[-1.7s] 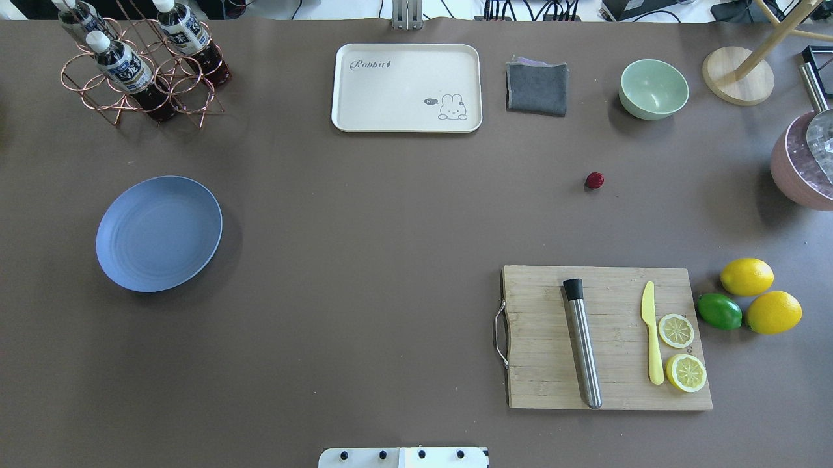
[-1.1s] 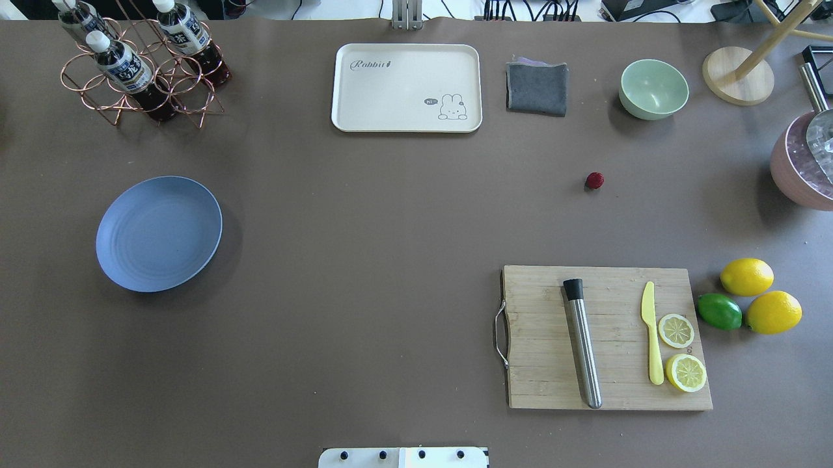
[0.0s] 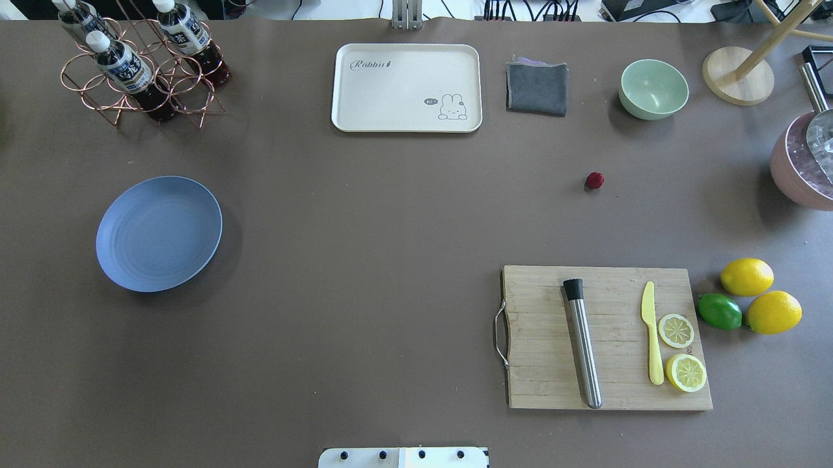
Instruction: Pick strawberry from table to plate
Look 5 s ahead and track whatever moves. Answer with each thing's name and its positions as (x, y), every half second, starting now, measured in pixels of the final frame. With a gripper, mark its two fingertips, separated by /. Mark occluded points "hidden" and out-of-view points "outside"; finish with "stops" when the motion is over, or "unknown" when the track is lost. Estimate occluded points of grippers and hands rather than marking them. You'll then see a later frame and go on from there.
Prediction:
robot's left gripper: outside outside outside outside outside outside outside outside (18, 124)/(54, 139) (40, 143)/(74, 161) (55, 167)/(91, 177)

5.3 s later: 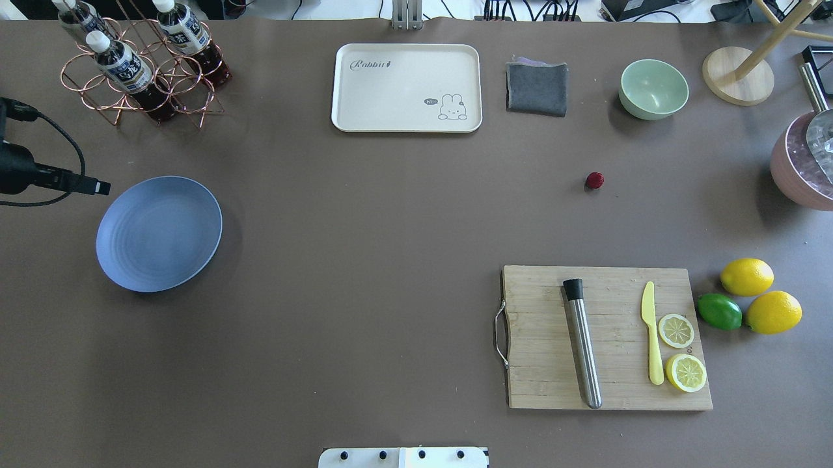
blue plate: (159, 234) (159, 234) (159, 234) (159, 234) (159, 234) (159, 242) (185, 236) (226, 211) (288, 194) (380, 243) (410, 261)
robot's left gripper: (73, 181)/(109, 190) (78, 197)/(113, 207) (81, 211)/(114, 222) (83, 216)/(114, 227) (101, 224)/(120, 231) (114, 228)/(119, 230) (131, 231)/(132, 232) (176, 201)/(177, 201) (229, 187)/(231, 187) (319, 234)/(322, 234) (347, 255)/(349, 255)
robot's right gripper: outside outside outside outside outside outside outside outside (739, 114)/(788, 120) (677, 131)/(725, 138) (624, 149)/(671, 156)

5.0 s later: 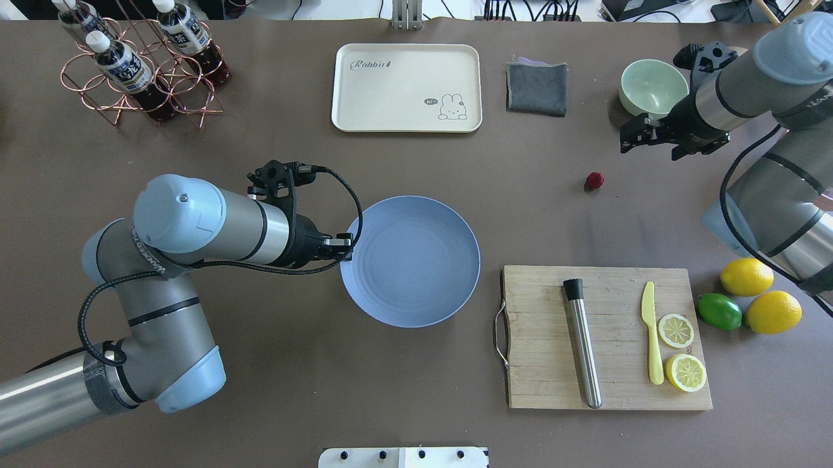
blue plate: (410, 261) (419, 288) (421, 295) (422, 302) stops
red strawberry: (595, 181) (595, 181) (595, 181) (595, 181) (595, 181) (593, 179) (581, 181) (548, 201) (515, 220) (496, 231) hidden
robot's left gripper: (347, 255)/(349, 255) (359, 283)/(362, 283) (364, 296)/(366, 296) (363, 297)/(366, 297) (362, 297)/(364, 297) (347, 292)/(375, 292) (334, 285)/(378, 286) (287, 222)/(331, 231) (212, 150)/(255, 172) (141, 118)/(186, 138) (62, 119)/(110, 136)
robot's right gripper: (624, 149)/(671, 156) (601, 159)/(648, 165) (590, 165)/(636, 170) (575, 166)/(620, 169) (574, 174)/(617, 177) (580, 176)/(603, 177) (581, 166)/(596, 168) (568, 163)/(584, 164) (524, 197)/(541, 198) (456, 247)/(473, 247) (418, 297)/(436, 295)

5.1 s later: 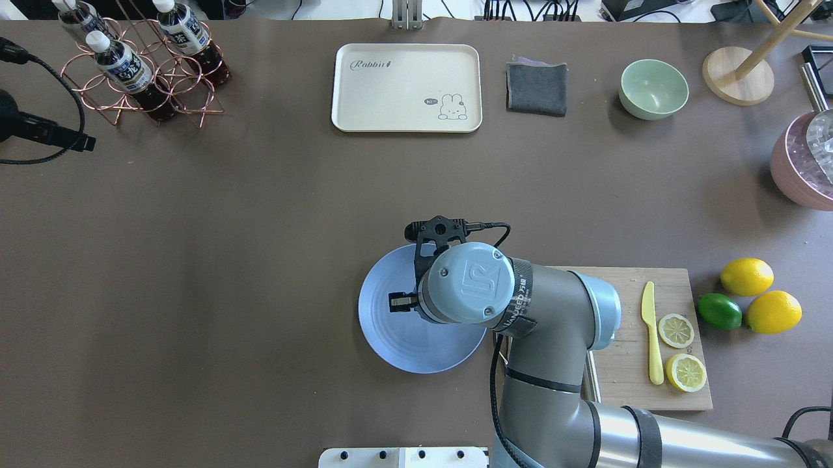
robot's left gripper: (45, 128)/(92, 144) outside/(40, 155) outside/(6, 148) outside/(3, 148) outside outside outside outside outside outside outside
robot's right gripper: (416, 303)/(434, 302) (419, 307)/(436, 305) (414, 307)/(430, 305) (396, 303)/(439, 299) (423, 270)/(479, 268) (556, 206)/(613, 200) (738, 164)/(794, 156) outside outside outside outside

